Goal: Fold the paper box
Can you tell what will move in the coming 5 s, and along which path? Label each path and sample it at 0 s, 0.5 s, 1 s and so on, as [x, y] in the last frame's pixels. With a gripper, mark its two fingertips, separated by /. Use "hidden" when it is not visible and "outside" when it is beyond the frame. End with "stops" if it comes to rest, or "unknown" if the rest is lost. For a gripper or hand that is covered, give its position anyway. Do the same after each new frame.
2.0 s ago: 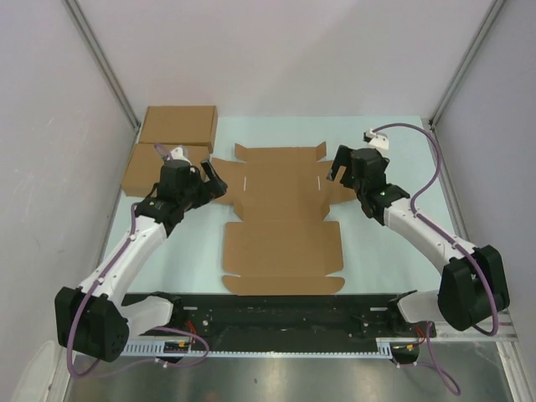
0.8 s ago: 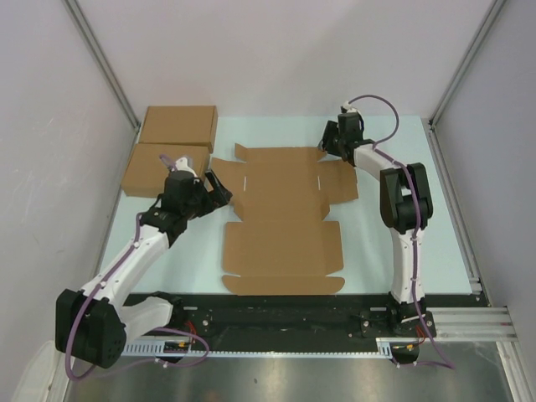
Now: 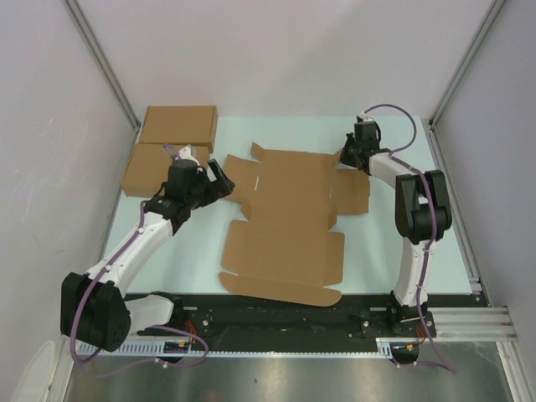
flat cardboard box blank: [289, 222] [293, 231] [294, 234] [294, 234] [296, 234] [297, 233] [289, 231] [288, 224] [282, 216] [277, 216] [274, 217]
robot's left gripper: [210, 195]/[232, 184] [217, 187]/[239, 177] [223, 173]/[245, 166] [233, 178]/[247, 172] [254, 177]/[256, 176] [259, 173]/[259, 173] [249, 178]/[249, 178] [246, 171]/[246, 171] [244, 169]/[244, 169] [248, 167]/[253, 168] [247, 170]/[255, 172]
robot's right gripper: [342, 158]/[342, 158] [356, 172]/[356, 172] [355, 165]/[366, 169] [346, 152]/[359, 157] [339, 142]/[352, 146] [328, 147]/[343, 151] [321, 137]/[338, 138] [311, 143]/[326, 139] [299, 153]/[312, 146] [305, 155]/[308, 153] [298, 161]/[298, 161]

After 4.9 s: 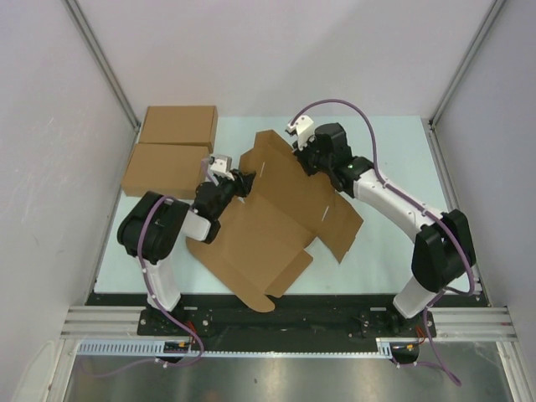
flat cardboard box blank: [274, 216] [276, 219] [283, 218] [290, 216] [294, 216] [294, 216] [287, 219] [279, 220] [276, 215] [284, 215] [288, 218]
robot's left gripper: [247, 169]/[255, 171] [250, 173]/[250, 173] [250, 175]/[250, 175] [249, 175]/[249, 175] [250, 175]/[250, 175] [251, 177]/[251, 177] [243, 177]/[263, 185] [227, 156]/[253, 165] [207, 153]/[236, 153] [212, 154]/[236, 151] [221, 140]/[243, 138]
robot's right gripper: [299, 159]/[299, 159] [294, 169]/[307, 157] [284, 147]/[299, 132] [284, 150]/[296, 138] [286, 145]/[302, 131] [294, 154]/[304, 145] [296, 153]/[297, 152] [296, 159]/[296, 159] [302, 161]/[302, 161] [317, 153]/[317, 153] [310, 165]/[310, 165]

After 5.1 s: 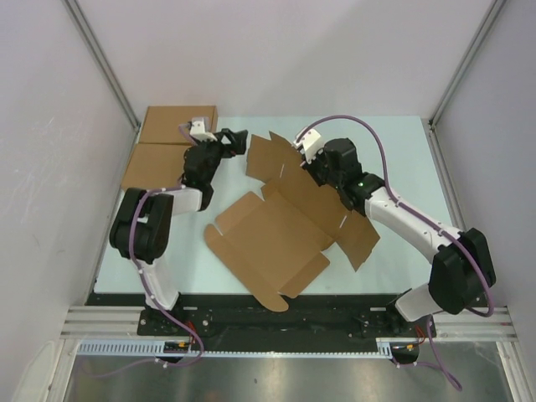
flat cardboard box blank: [288, 220] [285, 221] [285, 221] [282, 223] [281, 224] [280, 224] [280, 224] [279, 228] [276, 232] stops
robot's left gripper: [224, 132]/[245, 130] [248, 119]/[262, 119] [253, 125]/[267, 127] [255, 126]/[267, 128] [255, 142]/[265, 144] [260, 120]/[272, 125] [251, 131]/[267, 131] [241, 119]/[247, 117] [253, 139]/[258, 138] [258, 145]/[261, 144] [263, 143]/[266, 142]
robot's right gripper: [310, 164]/[310, 164] [306, 163]/[306, 163] [307, 163]/[307, 163] [304, 167]/[304, 167] [305, 165]/[305, 165] [302, 167]/[302, 167] [301, 168]/[301, 168] [299, 171]/[299, 171] [294, 174]/[294, 174] stops

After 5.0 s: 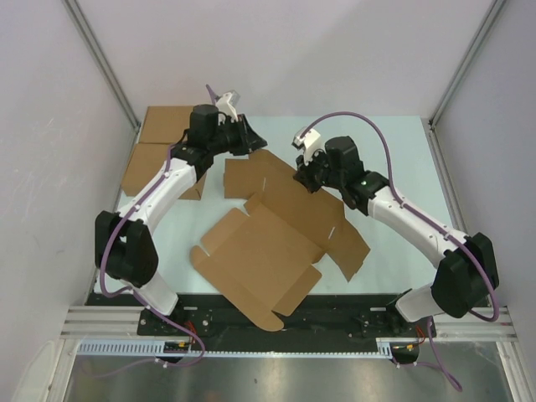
flat cardboard box blank: [276, 235] [274, 240] [276, 240] [276, 241] [274, 243] [273, 244] [272, 243] [271, 243] [271, 243] [271, 246] [270, 253]
robot's left gripper: [263, 143]/[266, 143] [257, 138]/[262, 138] [247, 143]/[251, 142] [257, 154]/[259, 154] [273, 169]/[274, 169] [252, 160]/[260, 159] [212, 163]/[223, 159] [224, 171]/[233, 168] [212, 165]/[220, 160] [246, 164]/[250, 162] [253, 177]/[256, 175]
robot's right gripper: [294, 176]/[294, 176] [291, 180]/[291, 180] [296, 177]/[296, 177] [298, 178]/[298, 178] [297, 179]/[297, 179] [295, 179]/[295, 179] [291, 185]/[291, 185] [291, 186]/[291, 186] [290, 186]/[290, 186] [294, 188]/[294, 188] [287, 193]/[287, 193]

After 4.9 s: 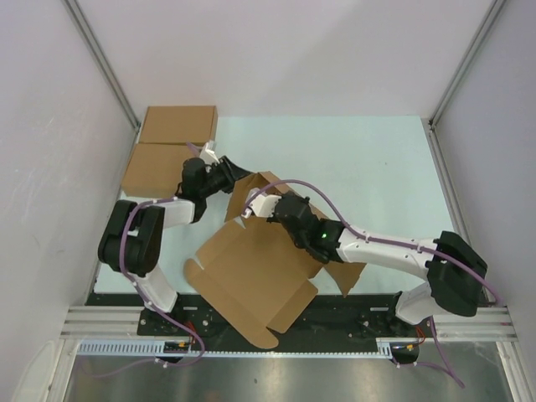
flat cardboard box blank: [270, 254] [271, 250] [280, 225] [282, 220] [283, 216] [283, 216] [283, 215] [283, 215] [283, 216] [283, 217] [280, 222]
robot's left gripper: [253, 177]/[256, 175] [257, 170]/[259, 168] [268, 153]/[270, 150] [246, 157]/[250, 151] [246, 173]/[251, 168] [251, 194]/[255, 190] [251, 193]/[253, 191] [241, 168]/[244, 166] [244, 147]/[247, 143] [259, 150]/[262, 146] [267, 164]/[269, 161]
robot's right gripper: [288, 192]/[288, 192] [287, 187]/[287, 187] [301, 166]/[301, 166] [306, 165]/[306, 165] [305, 166]/[305, 166] [303, 167]/[303, 167] [303, 168]/[303, 168] [303, 168]/[303, 168] [303, 169]/[303, 169] [300, 171]/[300, 171] [295, 176]/[295, 175]

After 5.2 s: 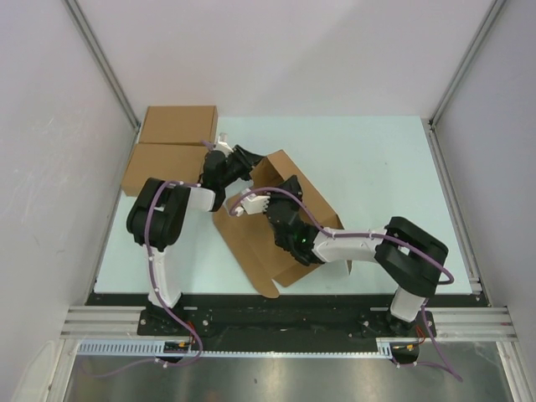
flat cardboard box blank: [279, 224] [291, 218] [305, 212] [308, 211] [308, 211] [308, 211] [305, 212] [301, 212] [284, 203] [285, 208] [286, 218]
robot's left gripper: [269, 162]/[271, 159] [269, 165]/[271, 162] [271, 166]/[273, 163] [270, 166]/[272, 163] [265, 170]/[268, 167] [261, 175]/[265, 172] [259, 177]/[263, 174] [258, 183]/[262, 180] [255, 181]/[259, 178] [229, 160]/[233, 156] [241, 143]/[243, 139]
robot's right gripper: [292, 180]/[293, 175] [284, 189]/[291, 174] [281, 182]/[296, 164] [351, 130]/[375, 129] [357, 148]/[374, 153] [355, 155]/[369, 158] [347, 163]/[357, 164] [349, 167]/[350, 167] [327, 146]/[327, 146] [323, 153]/[323, 153] [304, 161]/[304, 161]

